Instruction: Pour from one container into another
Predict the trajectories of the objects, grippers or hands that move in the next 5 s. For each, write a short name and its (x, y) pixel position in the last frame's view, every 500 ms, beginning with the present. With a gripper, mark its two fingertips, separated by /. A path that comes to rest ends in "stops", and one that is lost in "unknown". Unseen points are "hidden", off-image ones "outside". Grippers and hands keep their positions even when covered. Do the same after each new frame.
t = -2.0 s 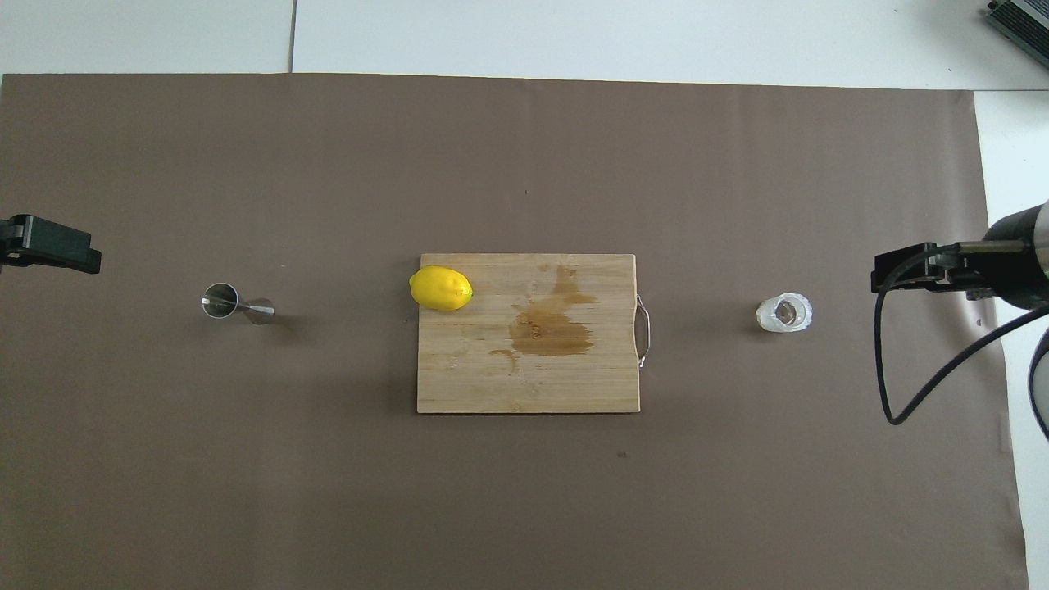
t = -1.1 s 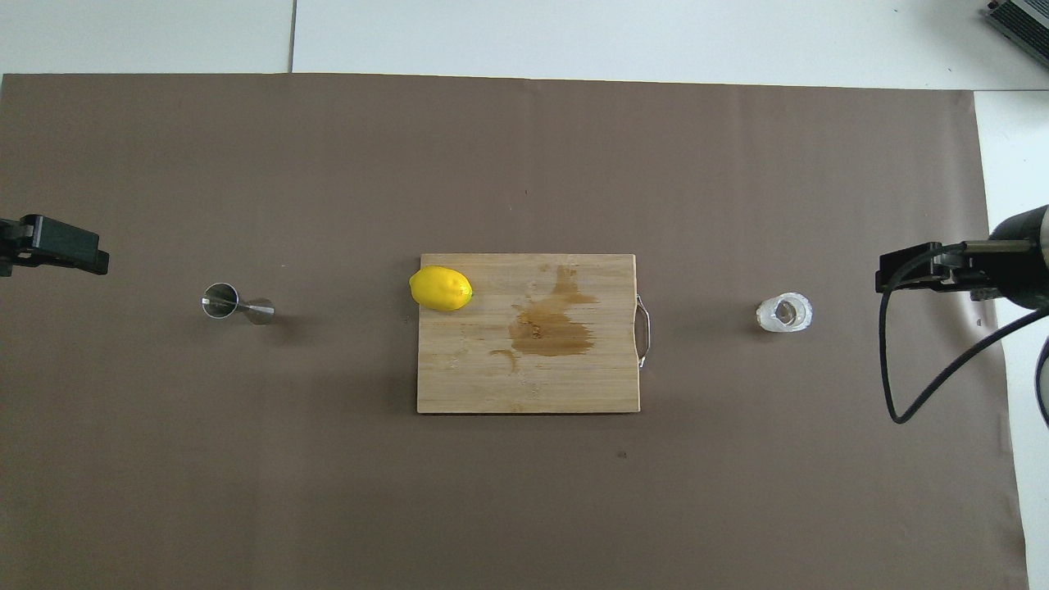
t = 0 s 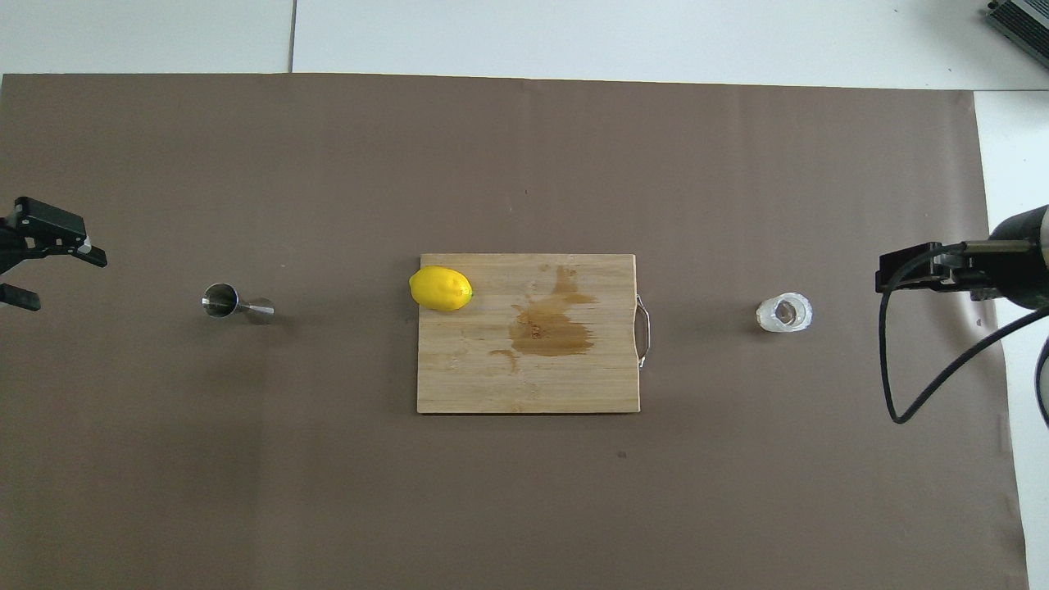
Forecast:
robot's left gripper: (96, 261)/(32, 302) (155, 260)/(111, 315) (189, 272)/(158, 331) (218, 262)/(195, 321) (235, 264)/(212, 323) (234, 268)/(212, 327) (234, 268)/(214, 328) (233, 271)/(212, 331) (234, 277)/(215, 329) (234, 282)/(218, 326) (235, 289)/(223, 321)

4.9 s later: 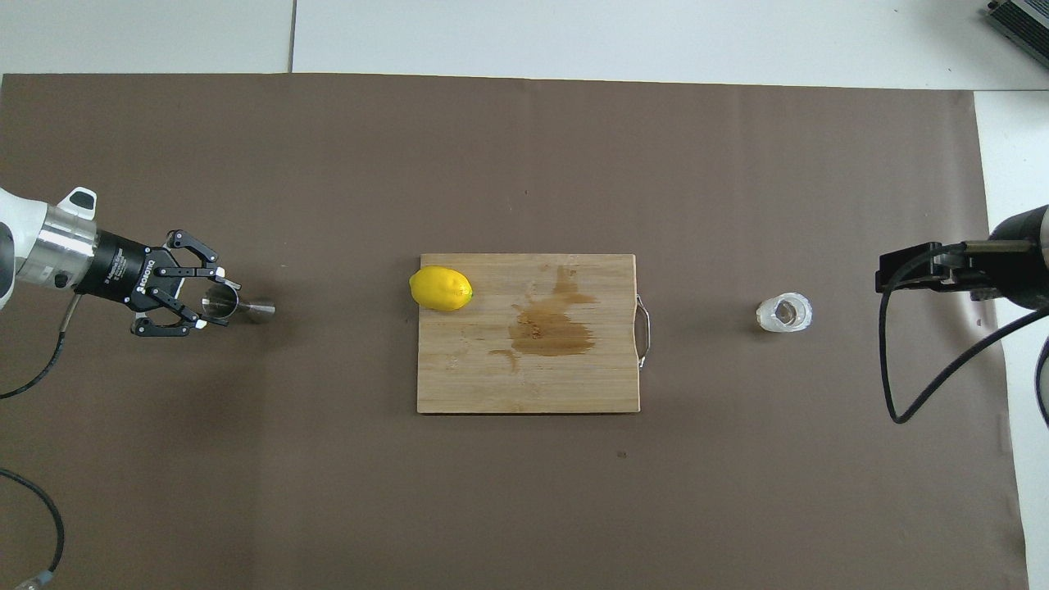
steel jigger: (234, 303) (231, 295) (278, 280) (399, 268) (512, 285) (562, 304) (571, 317) stops
robot's left gripper: (235, 289)/(223, 320) (229, 285)/(217, 317) (277, 261)/(265, 295) (399, 251)/(389, 286) (523, 270)/(517, 305) (567, 291)/(561, 324) (575, 303)/(568, 336) (568, 288)/(555, 348) (519, 266)/(493, 325) (419, 223)/(385, 286) (299, 222)/(243, 279)
robot's right gripper: (973, 288)/(882, 281) (973, 288)/(882, 281) (973, 288)/(882, 281) (973, 288)/(882, 281) (973, 288)/(882, 281) (973, 288)/(882, 281) (973, 288)/(882, 281) (969, 288)/(879, 282) (959, 285)/(871, 290) (922, 279)/(853, 315) (893, 283)/(853, 335)

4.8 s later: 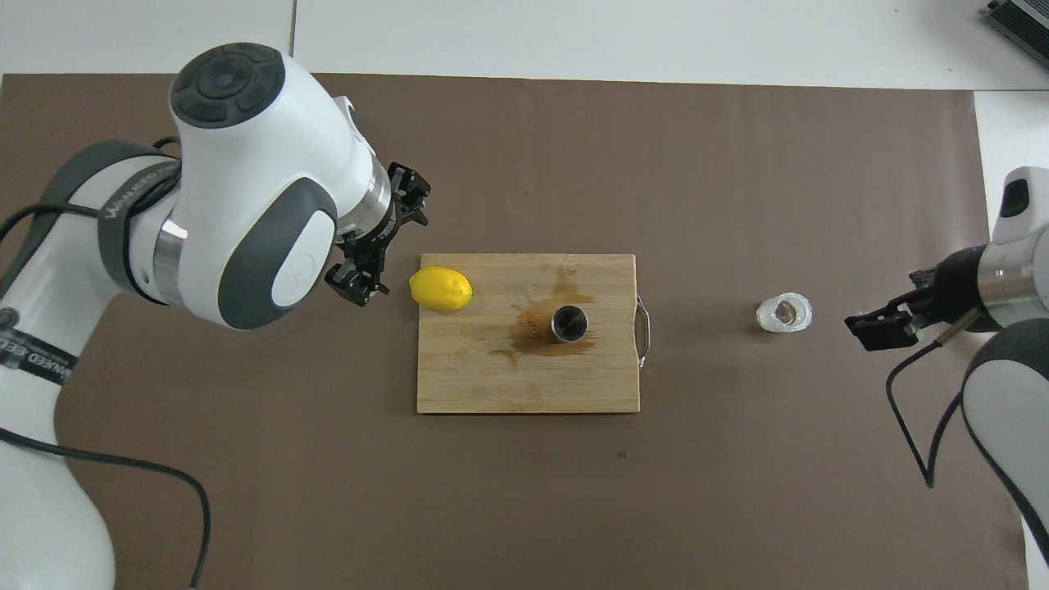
robot's left gripper: (338, 220)/(289, 279) (220, 232)/(152, 280) (150, 252)/(71, 284) (124, 271)/(40, 287) (144, 258)/(60, 269) (154, 244)/(71, 244) (147, 235)/(63, 234) (143, 231)/(59, 232) (141, 231)/(57, 233) (131, 240)/(46, 243) (117, 251)/(29, 254)
robot's right gripper: (910, 279)/(860, 327) (859, 282)/(836, 338) (824, 293)/(817, 351) (802, 298)/(799, 355) (792, 300)/(790, 355) (783, 297)/(781, 352) (777, 298)/(776, 353) (776, 296)/(775, 351) (768, 308)/(768, 337) (773, 300)/(772, 329) (770, 279)/(766, 309)

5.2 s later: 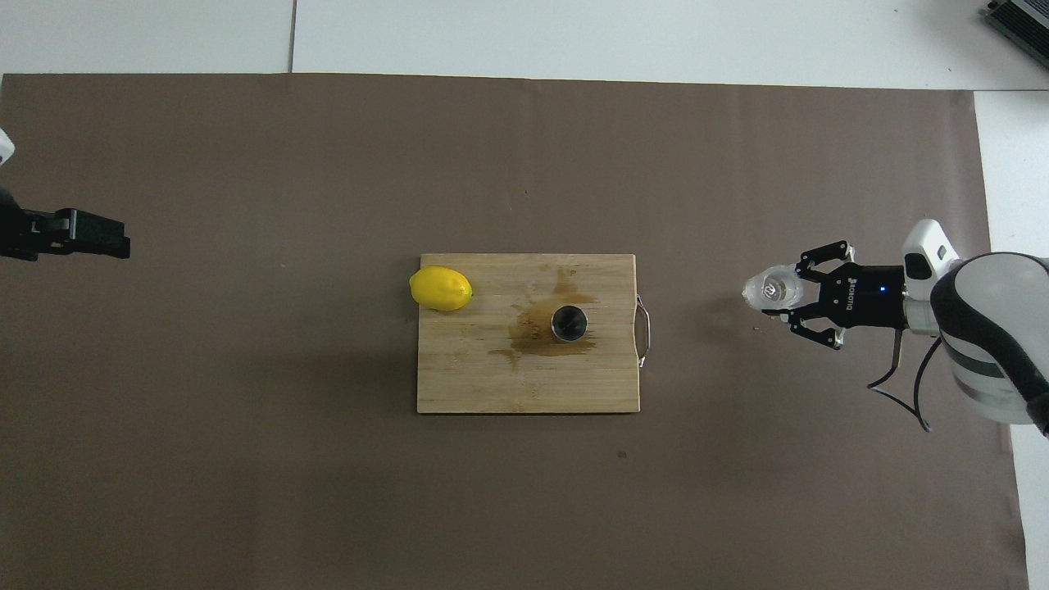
small clear glass: (772, 290) (740, 277) (663, 275) (636, 283) (626, 284) (614, 287) (609, 287) (603, 289) stops
robot's right gripper: (763, 271)/(757, 302) (722, 263)/(714, 294) (669, 266)/(660, 297) (636, 276)/(627, 308) (639, 272)/(630, 304) (631, 274)/(621, 306) (629, 275)/(617, 306) stops

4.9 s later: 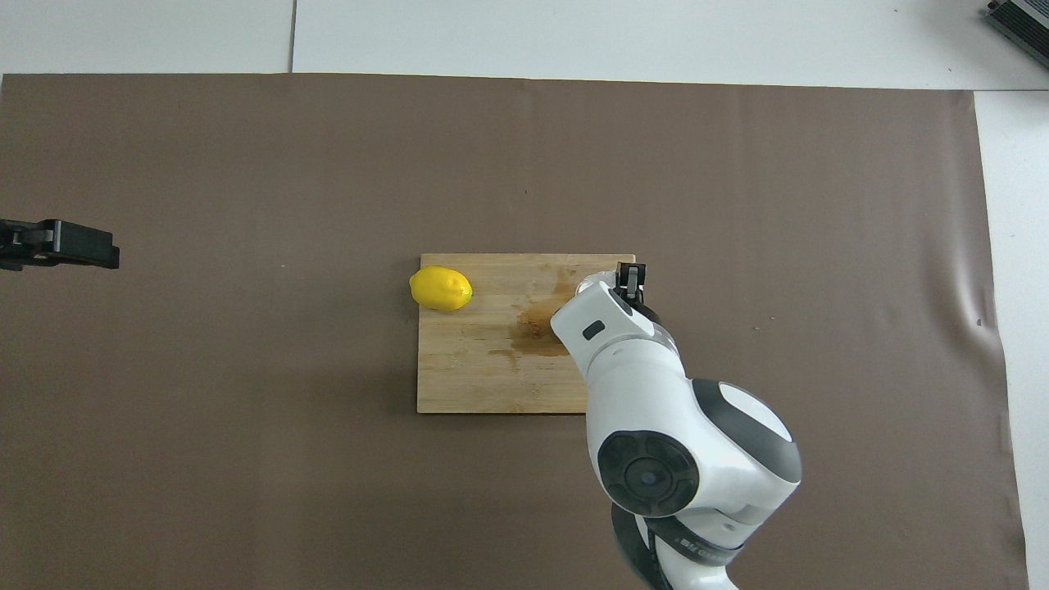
robot's right gripper: (621, 275)/(618, 307) (626, 276)/(626, 308) (625, 278)/(627, 309) (618, 278)/(622, 307) (608, 281)/(615, 309) (611, 281)/(618, 310) (612, 282)/(619, 310) (612, 283)/(617, 311) (611, 286)/(614, 315) (610, 289)/(608, 320) (610, 296)/(605, 328)

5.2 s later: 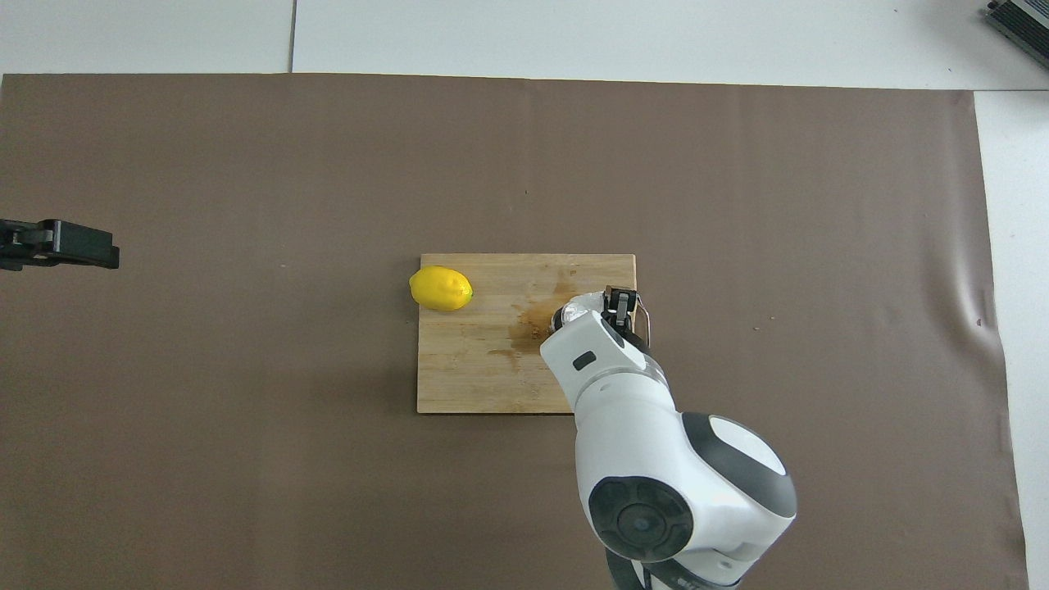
small clear glass: (590, 315) (632, 302) (722, 302) (777, 300) (789, 302) (788, 304) (787, 305) (780, 315) stops
robot's right gripper: (618, 293)/(612, 326) (662, 280)/(654, 314) (718, 289)/(714, 321) (775, 290)/(768, 320) (794, 294)/(782, 321) (789, 299)/(777, 324) (788, 300)/(775, 325) (782, 304)/(768, 334) (815, 285)/(788, 334) (860, 249)/(824, 301) (885, 218)/(834, 261)

